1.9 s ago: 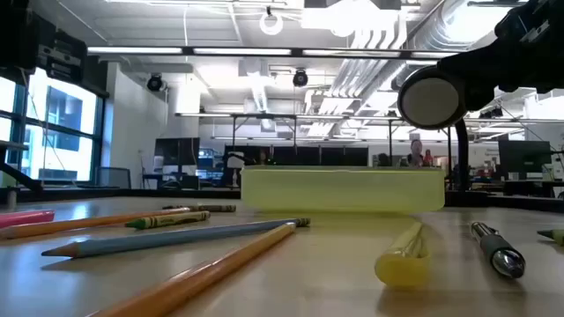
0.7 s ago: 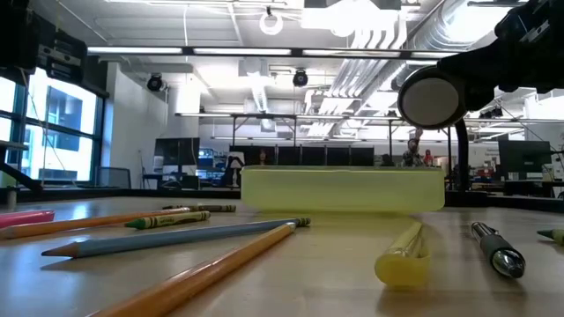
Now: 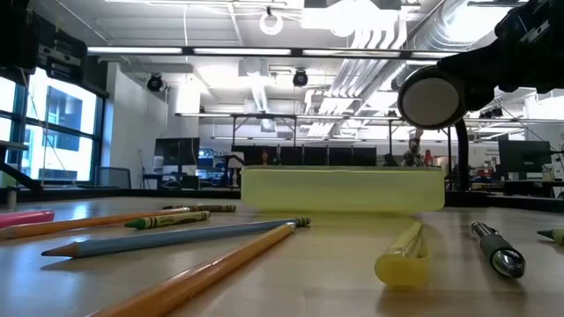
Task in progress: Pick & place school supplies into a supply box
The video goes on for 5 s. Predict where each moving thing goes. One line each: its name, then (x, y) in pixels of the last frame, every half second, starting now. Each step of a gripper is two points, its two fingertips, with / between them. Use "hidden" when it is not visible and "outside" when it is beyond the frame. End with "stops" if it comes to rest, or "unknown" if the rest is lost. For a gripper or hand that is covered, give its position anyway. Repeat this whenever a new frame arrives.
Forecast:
robot's left gripper: (19, 13)/outside (19, 13)/outside (19, 13)/outside (56, 24)/(40, 15) (72, 10)/outside outside outside outside outside outside outside
robot's right gripper: (438, 65)/(438, 65) (438, 65)/(438, 65) (438, 65)/(438, 65) (438, 65)/(438, 65) (438, 65)/(438, 65) (436, 56)/(436, 56) (435, 48)/(435, 48) (424, 64)/(424, 64) (408, 70)/(408, 70) (429, 91)/(429, 91) (432, 104)/(432, 104)

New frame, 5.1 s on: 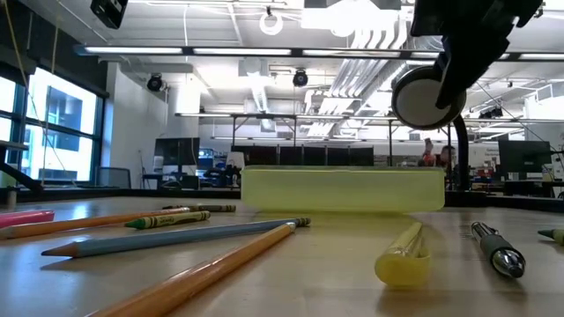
robot's right gripper: (438, 107)/(438, 107) (534, 120)/(534, 120) outside outside outside outside outside outside outside outside outside

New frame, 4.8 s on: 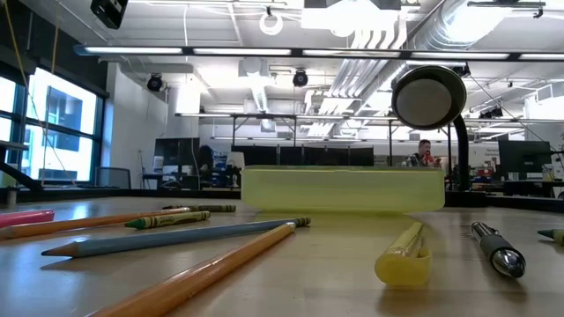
green-handled scissors: hidden (561, 223) (532, 220) (529, 219) (523, 217) (537, 178) (488, 134) (380, 112) (349, 145) (358, 182) (360, 193)
robot's right gripper: outside outside outside outside outside outside (521, 116)/(521, 116) (379, 114)/(379, 114) (379, 156)/(379, 156) (391, 184)/(391, 184) (384, 191)/(382, 190)

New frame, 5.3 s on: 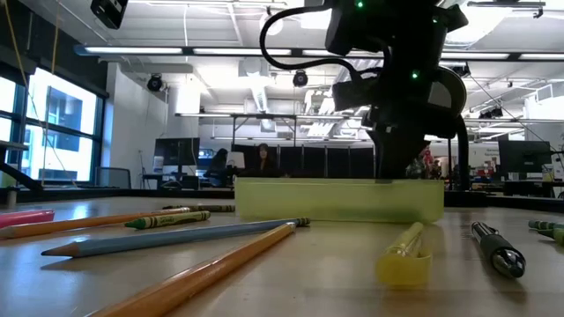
robot's left gripper: outside outside outside (144, 1)/outside (162, 50)/(160, 45) (163, 97)/(162, 96) (199, 81)/(199, 79) (202, 95)/(202, 94) (203, 105)/(203, 103) (199, 133)/(199, 128) (189, 158)/(189, 156)
robot's right gripper: (381, 191)/(378, 188) (357, 170)/(356, 168) (317, 127)/(317, 129) (317, 122)/(317, 123) (317, 122)/(316, 123) (315, 121)/(315, 122) (315, 120)/(315, 122) (312, 120)/(312, 120) (309, 118)/(310, 119) (305, 115)/(306, 116) (304, 115)/(306, 116)

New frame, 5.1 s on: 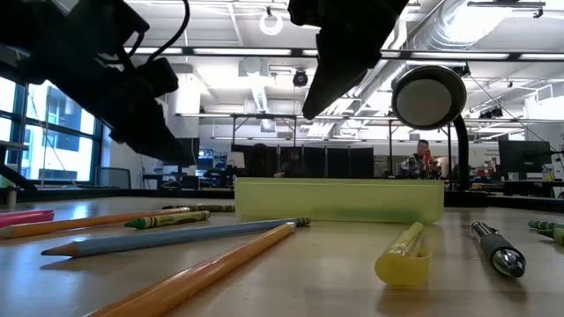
robot's left gripper: (191, 164)/(191, 161) (197, 197)/(197, 197) (193, 215)/(194, 218) (210, 210)/(213, 213) (210, 227)/(216, 230) (212, 227)/(213, 227) (234, 162)/(235, 161) (284, 121)/(286, 119) (316, 167)/(318, 167) (317, 190)/(324, 190) (317, 149)/(328, 148)
robot's right gripper: (304, 115)/(306, 116) (304, 115)/(305, 116) (303, 114)/(305, 116) (303, 114)/(304, 115) (303, 114)/(304, 115) (303, 114)/(304, 115) (303, 114)/(304, 116) (316, 117)/(316, 119) (391, 122)/(388, 124) (386, 119)/(383, 121) (419, 125)/(418, 127)

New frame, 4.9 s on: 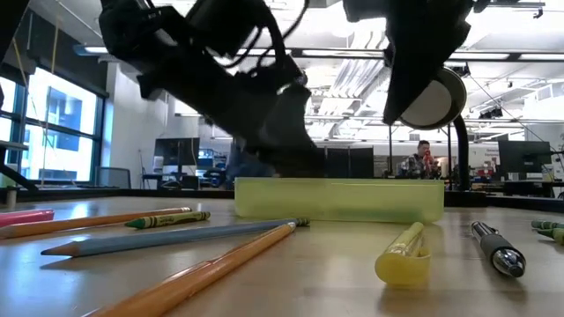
teal pencil: (557, 225) (557, 225) (557, 225) (557, 225) (558, 225) (559, 225) (558, 226) (549, 226) (529, 220) (489, 180) (432, 120)
robot's left gripper: (316, 167)/(327, 166) (311, 101)/(321, 96) (302, 98)/(312, 92) (308, 87)/(318, 80) (308, 87)/(319, 79) (308, 87)/(318, 79) (308, 87)/(318, 80) (308, 87)/(318, 80) (308, 87)/(318, 79) (309, 83)/(320, 74) (296, 21)/(304, 9)
robot's right gripper: (389, 120)/(389, 122) outside/(562, 125) outside outside outside outside outside outside (547, 227)/(547, 227) (518, 183)/(518, 183) (365, 117)/(365, 117)

